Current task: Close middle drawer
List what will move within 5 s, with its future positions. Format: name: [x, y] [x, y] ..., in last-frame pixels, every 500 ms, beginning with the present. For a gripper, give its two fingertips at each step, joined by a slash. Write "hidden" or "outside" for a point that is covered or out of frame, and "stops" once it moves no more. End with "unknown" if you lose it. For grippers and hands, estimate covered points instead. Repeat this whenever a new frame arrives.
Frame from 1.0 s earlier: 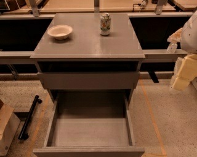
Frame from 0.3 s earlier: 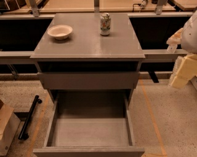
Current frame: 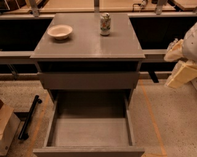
robot gripper: [165, 59]/[167, 86] [160, 88]/[161, 97] [157, 99]/[158, 102] [154, 106]/[155, 109] [147, 121]/[148, 124] [142, 130]/[143, 133] [143, 132]/[144, 135] [137, 138]/[139, 141] [133, 145]/[135, 148] [130, 151]/[132, 154] [127, 152]/[129, 155]

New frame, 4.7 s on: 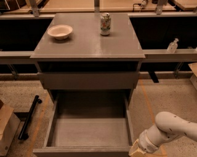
grey wooden drawer: [90, 123] [90, 121] [89, 120] [89, 116] [90, 109] [90, 108] [90, 105] [90, 101] [90, 99] [90, 96] [90, 94]
robot gripper: [129, 153]/[131, 156] [126, 152]/[128, 155] [124, 150]/[126, 153] [123, 144]/[125, 146] [121, 128]/[123, 131] [120, 128]/[122, 130] [117, 125]/[119, 127] [112, 118]/[114, 121] [110, 114]/[112, 116] [112, 107]/[114, 110] [113, 104]/[115, 106]

